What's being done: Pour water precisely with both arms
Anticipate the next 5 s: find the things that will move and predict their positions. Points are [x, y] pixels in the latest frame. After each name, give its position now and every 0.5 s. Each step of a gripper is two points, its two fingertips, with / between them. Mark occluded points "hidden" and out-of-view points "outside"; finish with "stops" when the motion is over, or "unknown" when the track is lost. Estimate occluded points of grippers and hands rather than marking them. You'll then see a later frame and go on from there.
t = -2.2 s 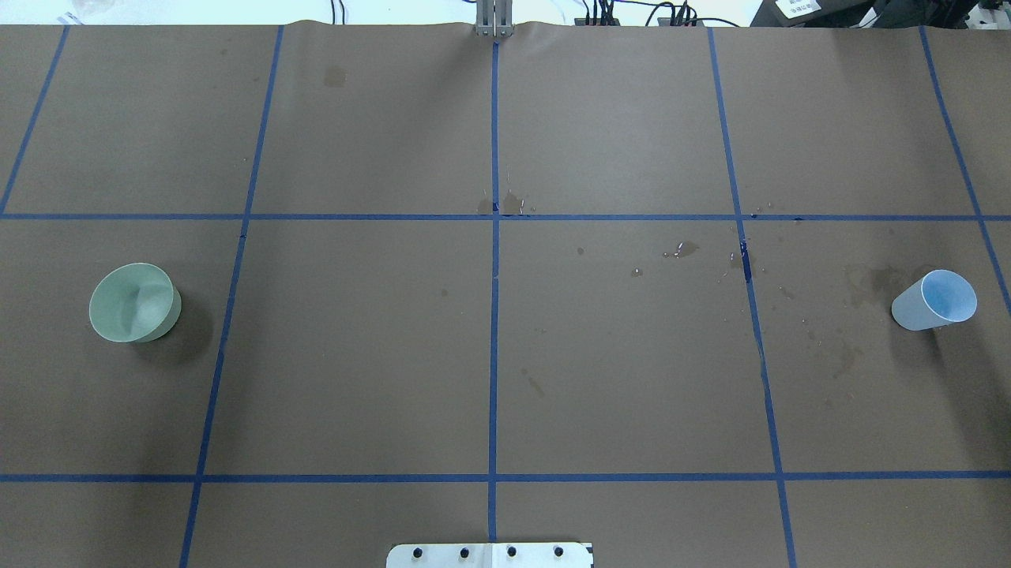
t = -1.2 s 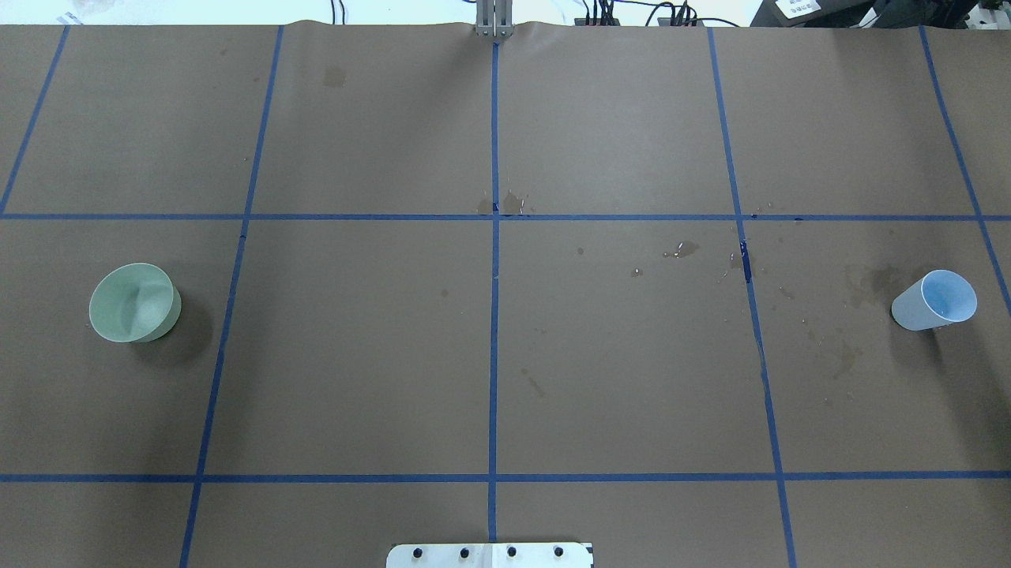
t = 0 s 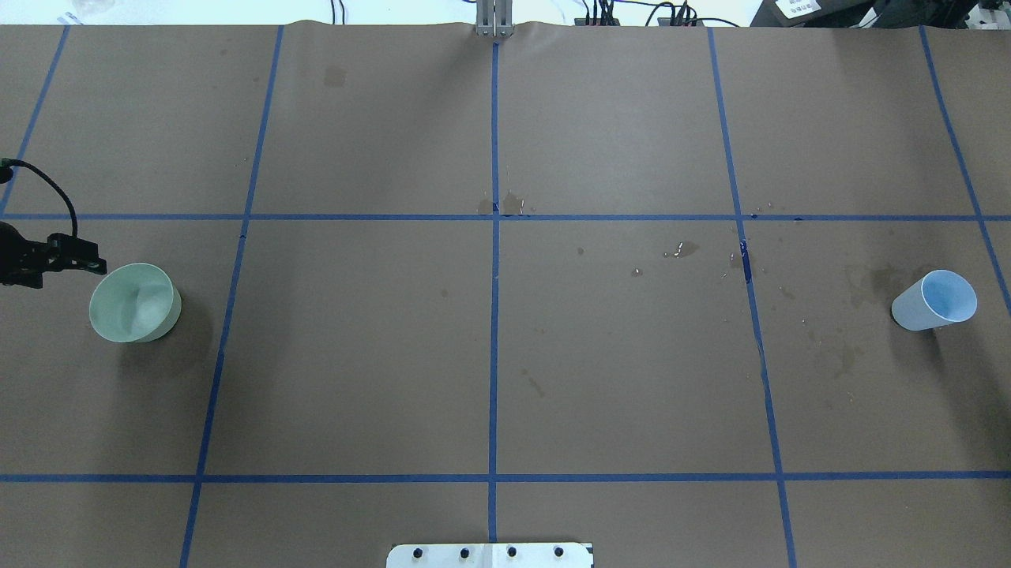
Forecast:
pale green bowl: [136, 303] [136, 303] [140, 305] [152, 307] [211, 266] [354, 220] [467, 244] [493, 260] stops
robot's left gripper: [39, 281]/[99, 269] [72, 303]/[132, 292] [91, 315]/[137, 308] [119, 322]/[121, 321] [148, 287]/[150, 286] [316, 230]/[318, 229] [446, 267]/[448, 266] [459, 281]/[468, 276] [440, 262]/[481, 240] [381, 220]/[442, 190] [359, 221]/[422, 190]

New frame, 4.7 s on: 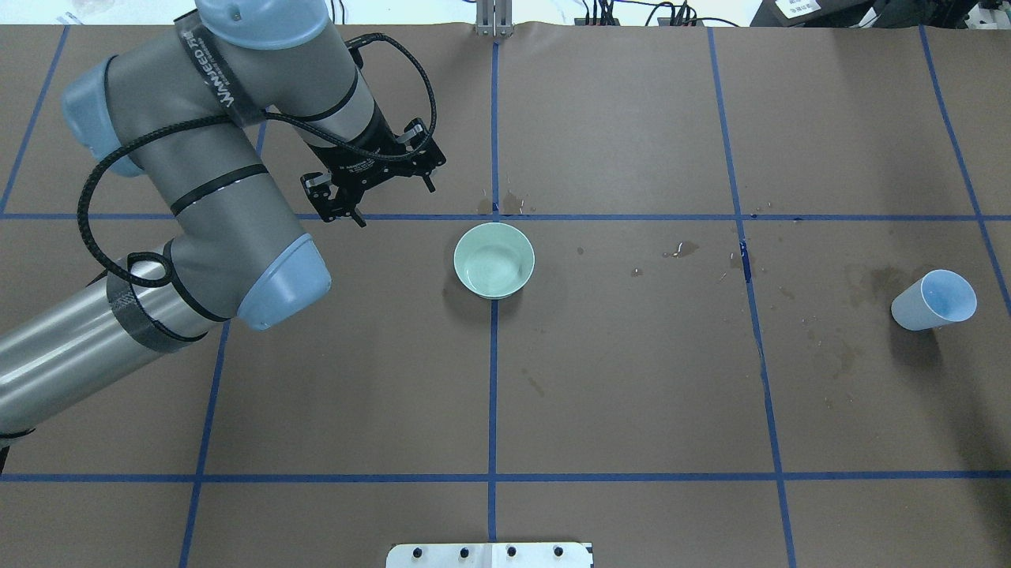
robot's left gripper: [365, 219]/[428, 188] [358, 223]/[421, 192] [352, 222]/[414, 192] [351, 222]/[413, 192] [348, 224]/[410, 194] [336, 230]/[398, 200] stops
robot's right gripper: outside outside [987, 302]/outside [943, 321]/outside [940, 320]/[1009, 330] [924, 328]/[991, 336] [898, 329]/[965, 338] [899, 331]/[966, 340] [891, 330]/[957, 339] [891, 330]/[957, 338] [896, 322]/[962, 331]

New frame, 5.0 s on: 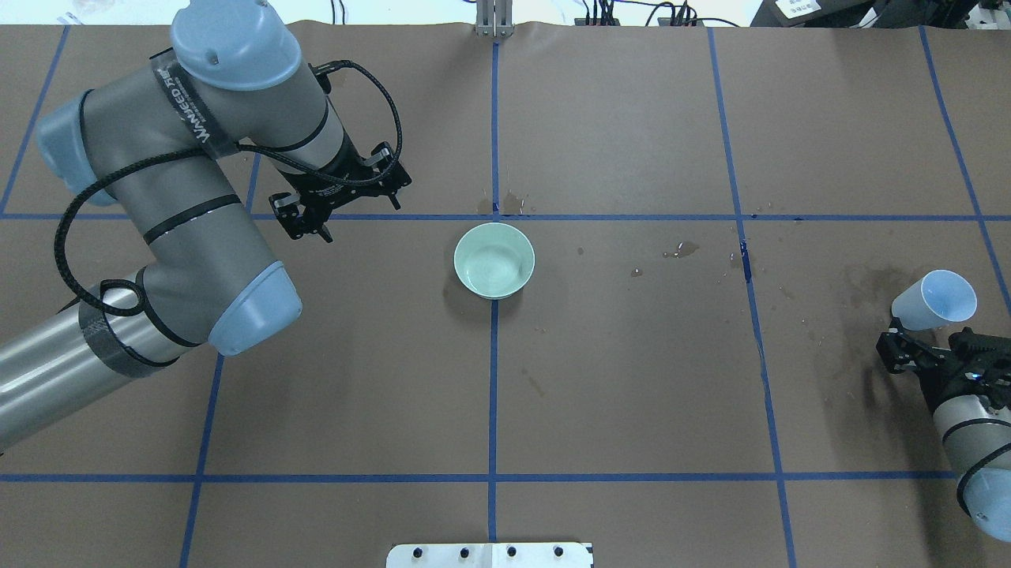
light blue cup: [935, 300] [935, 300] [937, 300] [944, 299] [945, 276] [943, 246] [938, 217] [848, 189] [780, 198] [713, 208] [648, 220]
robot's left gripper: [331, 234]/[392, 205] [330, 235]/[392, 205] [329, 235]/[391, 206] [326, 238]/[387, 209] [326, 239]/[387, 210] [326, 238]/[388, 209] [326, 238]/[388, 209] [327, 239]/[388, 210] [324, 234]/[386, 205] [290, 223]/[355, 199] [220, 205]/[289, 189]
robot's right gripper: [896, 322]/[962, 331] [890, 307]/[955, 317] [898, 298]/[964, 308] [906, 294]/[973, 305] [910, 283]/[960, 291] [920, 253]/[973, 254] [899, 223]/[950, 215] [809, 202]/[853, 182] [709, 195]/[745, 170] [663, 227]/[693, 199] [624, 247]/[651, 215]

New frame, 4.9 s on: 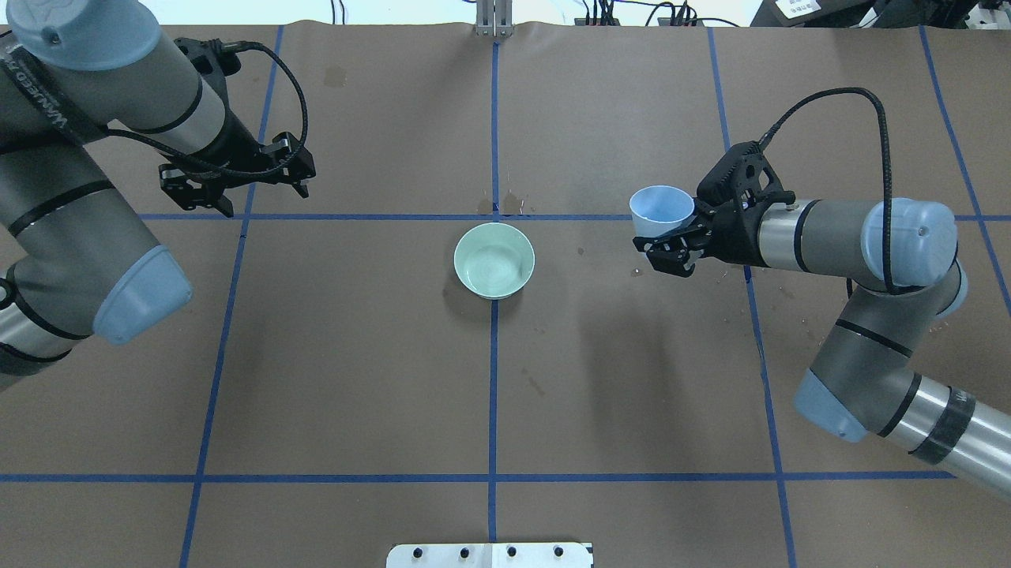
light blue cup: [662, 216] [604, 233] [560, 247] [546, 257] [542, 264] [539, 270] [535, 276] hidden [534, 270] [609, 238] [695, 202]
robot's left gripper: [235, 210]/[303, 192] [179, 191]/[249, 179] [136, 177]/[208, 170] [126, 173]/[198, 166] [121, 169]/[194, 163] [117, 167]/[190, 161] [100, 166]/[174, 161] stops
robot's right gripper: [636, 244]/[663, 213] [585, 265]/[609, 229] [542, 277]/[565, 239] [533, 282]/[555, 243] [530, 290]/[549, 248] [529, 294]/[547, 252] [531, 296]/[547, 253] [535, 293]/[549, 249] [526, 288]/[541, 243] [522, 270]/[546, 229] [585, 220]/[624, 187]

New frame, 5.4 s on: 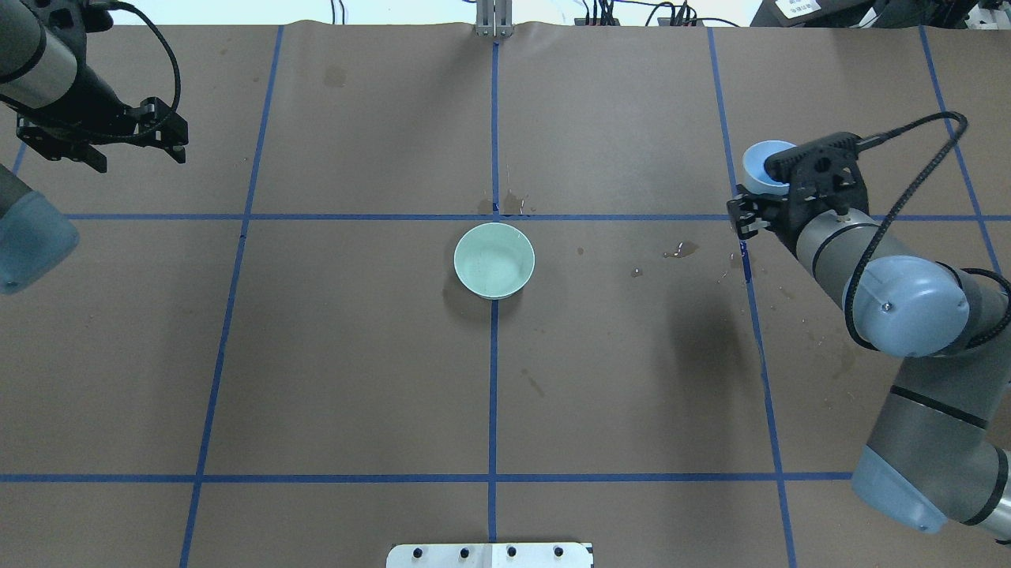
light blue cup: [768, 172] [886, 188] [942, 207] [936, 222] [930, 238] [927, 250] [932, 257] stops
robot's right gripper: [734, 193]/[784, 176] [859, 192]/[911, 195] [910, 202]/[959, 212] [902, 219]/[951, 229] [897, 238]/[946, 245] [892, 245]/[940, 252] [899, 253]/[959, 262] [902, 256]/[963, 264] [904, 258]/[966, 264] [912, 259]/[975, 264] [921, 256]/[987, 259]

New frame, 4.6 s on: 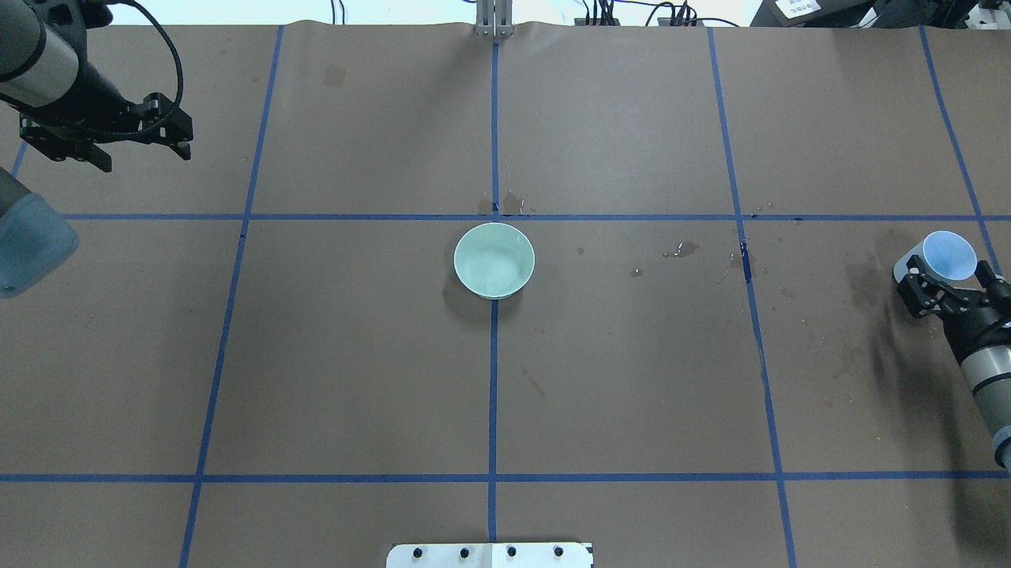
pale green bowl: [494, 260] [494, 260] [494, 260] [494, 260] [494, 260] [494, 260] [495, 260] [498, 265] [498, 259] [453, 227] [331, 219]
robot's left gripper: [111, 164]/[184, 154] [111, 165]/[185, 155] [157, 175]/[228, 166] [258, 219]/[324, 207] [352, 246]/[410, 229] [419, 260]/[475, 245] [431, 280]/[482, 267] [451, 281]/[472, 276] [463, 273]/[464, 273] [429, 232]/[430, 231] [298, 227]/[300, 226]
robot's right gripper: [914, 259]/[977, 264] [921, 255]/[988, 257] [946, 231]/outside [994, 173]/outside outside outside outside outside outside outside outside

